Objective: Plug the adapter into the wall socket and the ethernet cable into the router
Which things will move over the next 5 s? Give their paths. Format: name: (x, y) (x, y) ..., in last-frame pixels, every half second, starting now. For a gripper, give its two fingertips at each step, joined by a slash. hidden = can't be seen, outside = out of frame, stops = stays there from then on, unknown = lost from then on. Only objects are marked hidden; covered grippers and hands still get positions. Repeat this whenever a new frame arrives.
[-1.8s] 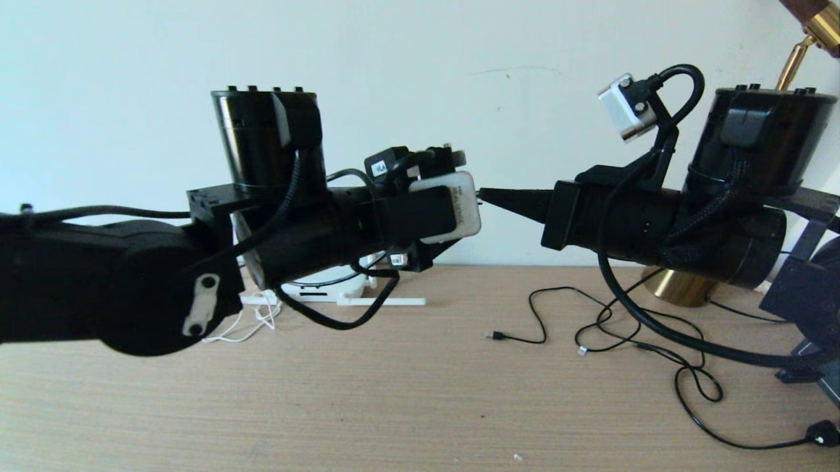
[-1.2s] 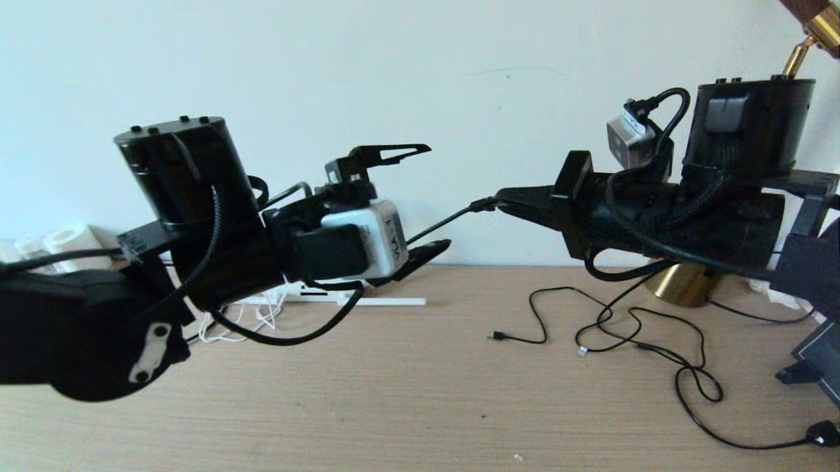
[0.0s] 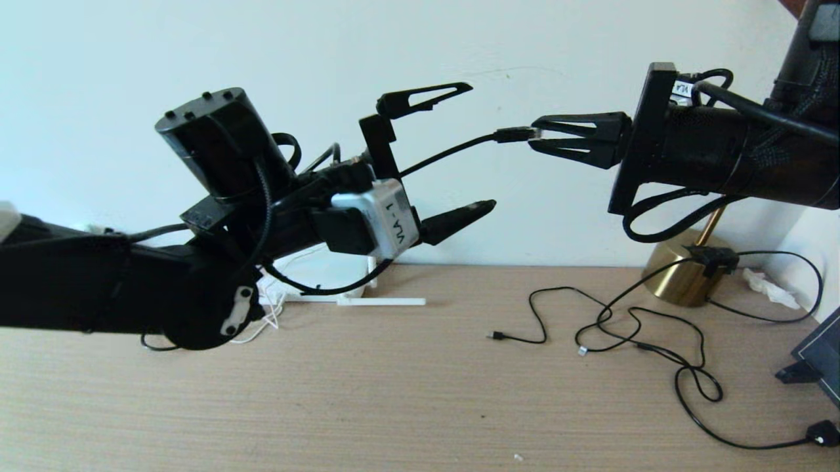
black ethernet cable: (339, 220) (330, 233) (322, 246) (322, 248) (322, 249) (320, 250) (318, 251) (299, 255) (264, 278) (241, 306) (226, 332)
left gripper: (472, 87)/(496, 202) (486, 88)/(507, 201) (499, 90)/(517, 201) (495, 99)/(512, 204) (492, 116)/(507, 194) (496, 133)/(506, 183) (501, 150)/(506, 171) (464, 151)/(467, 160) (380, 160)/(385, 166) (329, 195)/(335, 199) (307, 241)/(313, 244)
right gripper: (532, 123)/(529, 143) (530, 132)/(527, 150) (528, 140)/(525, 157) (531, 142)/(529, 160) (530, 144)/(528, 161) (530, 140)/(526, 170) (529, 135)/(524, 180) (546, 124)/(542, 189) (613, 160)/(608, 192) outside outside

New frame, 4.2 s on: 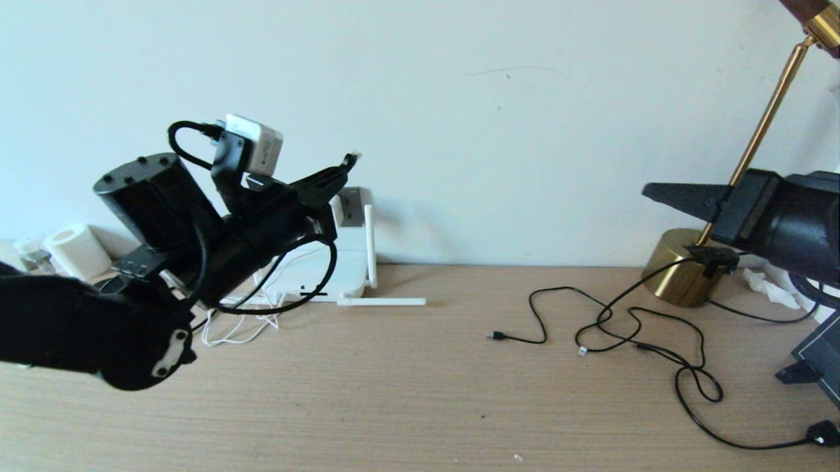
black ethernet cable: (249, 291) (235, 317) (220, 342) (211, 362) (213, 367) (214, 365) (215, 361) (215, 355) (216, 349) stops
left gripper: (343, 168)/(348, 172) (320, 214)/(326, 217) (298, 259)/(305, 262) (284, 293)/(291, 296) (285, 300)/(292, 302) (289, 305)/(296, 308) (298, 312)/(305, 315) (299, 305)/(307, 308) (297, 299)/(305, 302) stops

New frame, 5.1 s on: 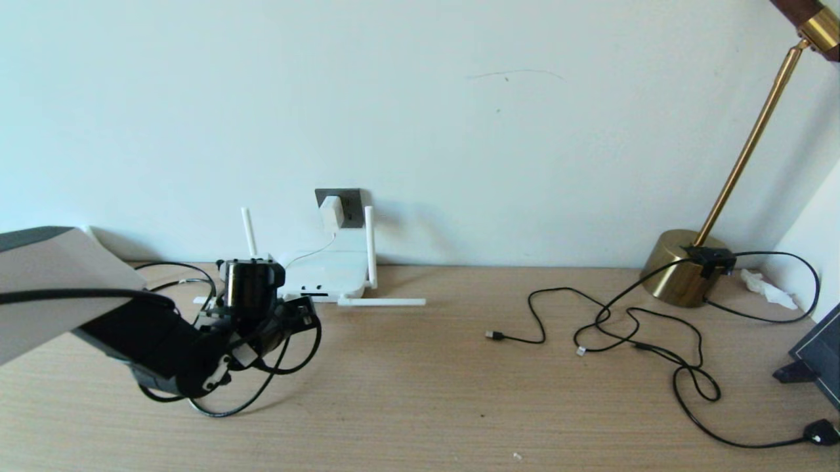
left gripper: (290, 300)/(298, 303) (290, 304)/(297, 306) (289, 307)/(297, 309) (289, 311)/(297, 313) (288, 317)/(296, 319) (288, 322)/(296, 324) (293, 316)/(301, 319) (296, 310)/(304, 312) (296, 305)/(304, 308) stops

